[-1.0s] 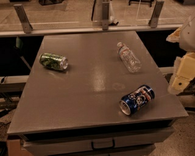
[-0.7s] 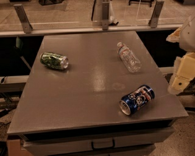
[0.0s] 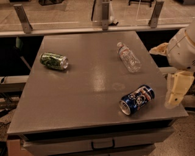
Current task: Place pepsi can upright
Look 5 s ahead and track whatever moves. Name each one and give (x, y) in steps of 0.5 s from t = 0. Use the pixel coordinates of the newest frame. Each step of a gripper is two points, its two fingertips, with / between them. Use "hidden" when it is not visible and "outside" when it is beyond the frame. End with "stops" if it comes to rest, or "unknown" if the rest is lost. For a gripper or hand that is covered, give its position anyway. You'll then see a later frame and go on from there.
blue pepsi can: (137, 100) (137, 100) (137, 100) (138, 101) (138, 101) (139, 101) (137, 96) (130, 74) (126, 54) (126, 52) (125, 62)
robot gripper with yellow fingers: (150, 52)/(168, 107) (135, 65)/(163, 118) (121, 76)/(153, 128) (121, 91)/(143, 125) (122, 96)/(139, 123) (123, 96)/(138, 120) (122, 90)/(134, 112) (115, 66)/(125, 89) (114, 41)/(119, 67) (115, 40)/(118, 62) (114, 51)/(117, 69)

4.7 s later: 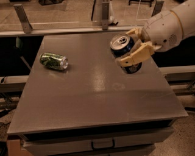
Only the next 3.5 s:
blue pepsi can: (126, 53) (124, 66) (125, 75) (126, 82) (126, 87) (127, 90) stops
robot gripper with yellow fingers: (116, 41)/(118, 62) (113, 56)/(117, 72) (114, 66)/(118, 81) (115, 73)/(120, 89) (115, 77)/(121, 95) (120, 74)/(129, 99) (133, 59)/(147, 96) (142, 48)/(159, 94)

